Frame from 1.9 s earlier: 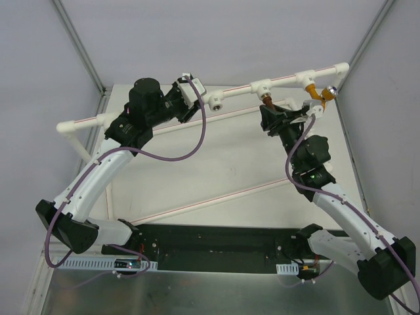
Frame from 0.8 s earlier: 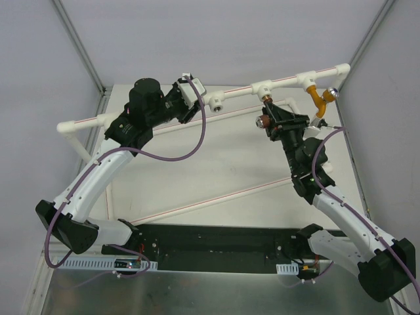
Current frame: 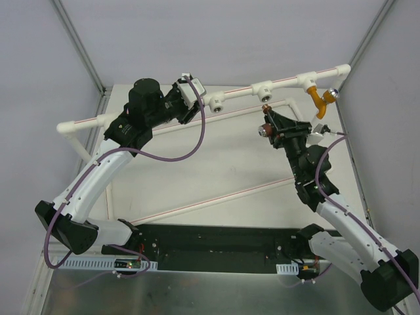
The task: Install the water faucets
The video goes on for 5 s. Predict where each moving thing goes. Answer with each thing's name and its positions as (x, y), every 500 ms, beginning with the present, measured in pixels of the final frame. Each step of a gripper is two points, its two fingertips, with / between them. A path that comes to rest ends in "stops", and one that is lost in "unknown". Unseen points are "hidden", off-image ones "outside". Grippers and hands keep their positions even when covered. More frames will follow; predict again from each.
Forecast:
brown faucet: (271, 124) (273, 123) (274, 118) (275, 115) (274, 114) (274, 114) (274, 112) (272, 109) (271, 106) (268, 104) (267, 104)
yellow faucet: (322, 100) (322, 100) (322, 100) (322, 100) (322, 100) (322, 100) (322, 99) (319, 96) (316, 92) (314, 89) (314, 89)
robot's right gripper: (269, 111)/(267, 115) (268, 119)/(275, 117) (266, 113)/(273, 110) (268, 106)/(276, 104) (268, 106)/(276, 104) (266, 106)/(274, 104) (266, 106)/(275, 102) (267, 106)/(270, 99) (264, 101)/(267, 95) (261, 99)/(267, 93) (259, 97)/(267, 92)

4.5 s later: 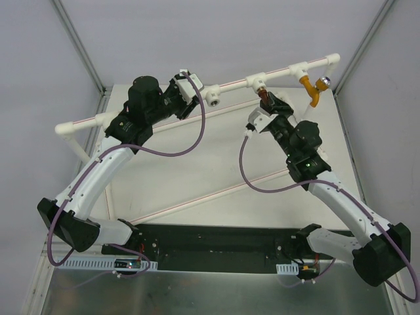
brown faucet: (268, 104) (267, 104) (266, 105) (266, 108) (268, 110) (270, 112) (272, 113) stops
yellow faucet: (314, 89) (314, 89) (314, 88) (315, 89) (318, 92) (321, 94) (323, 96) stops
robot's right gripper: (261, 99)/(267, 93) (259, 97)/(267, 92) (258, 95)/(265, 94) (263, 93)/(265, 97) (269, 95)/(266, 101) (273, 95)/(266, 102) (284, 94)/(271, 104) (290, 100)/(275, 112) (302, 124)/(291, 134) (294, 142)/(314, 141) (281, 136)/(297, 121)

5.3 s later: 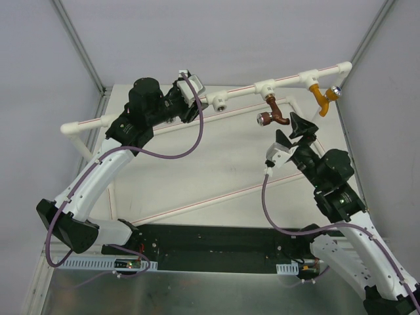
brown faucet: (273, 114) (273, 114) (272, 114) (272, 112) (274, 111) (278, 110) (281, 111) (283, 114) stops
robot's right gripper: (277, 129)/(290, 113) (264, 122)/(273, 105) (261, 119)/(267, 103) (262, 111)/(268, 102) (261, 109)/(273, 102) (270, 104)/(280, 105) (275, 102)/(279, 108) (282, 102)/(278, 110) (284, 101)/(277, 110) (290, 102)/(284, 115) (288, 109)/(284, 117)

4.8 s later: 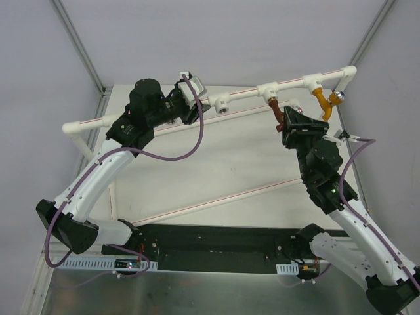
brown faucet: (283, 116) (283, 116) (283, 116) (283, 116) (283, 116) (283, 116) (283, 116) (282, 116) (277, 117) stops
robot's right gripper: (288, 107)/(285, 116) (290, 111)/(282, 118) (299, 120)/(287, 134) (296, 133)/(302, 144) (280, 147)/(302, 135) (270, 132)/(289, 115) (267, 123)/(280, 109) (274, 115)/(280, 109) (274, 113)/(281, 111) (276, 110)/(278, 114) (278, 109)/(274, 114)

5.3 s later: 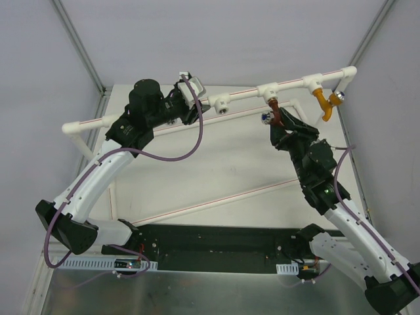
brown faucet: (276, 116) (276, 116) (276, 116) (276, 116) (276, 116) (276, 115) (275, 115) (276, 113) (280, 111) (283, 110) (285, 113)
robot's right gripper: (281, 108)/(272, 117) (289, 121)/(272, 135) (291, 137)/(294, 150) (280, 149)/(304, 136) (270, 137)/(289, 117) (268, 124)/(280, 109) (268, 116)/(275, 106) (266, 114)/(276, 105) (272, 109)/(284, 105) (279, 105)/(288, 107) (285, 104)/(286, 111)

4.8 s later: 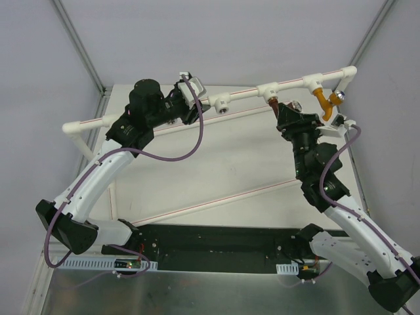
brown faucet: (284, 112) (286, 117) (287, 121) (288, 124) stops
white pipe frame: (209, 135) (211, 136) (213, 138) (215, 140) stops
yellow faucet: (328, 102) (331, 106) (333, 109) (337, 114) stops
robot's right gripper: (282, 103)/(287, 109) (290, 109)/(286, 116) (290, 113)/(281, 119) (301, 122)/(289, 129) (310, 129)/(294, 139) (318, 143)/(312, 155) (290, 152)/(313, 147) (275, 142)/(298, 124) (272, 131)/(287, 115) (279, 123)/(287, 117) (278, 120)/(286, 118)

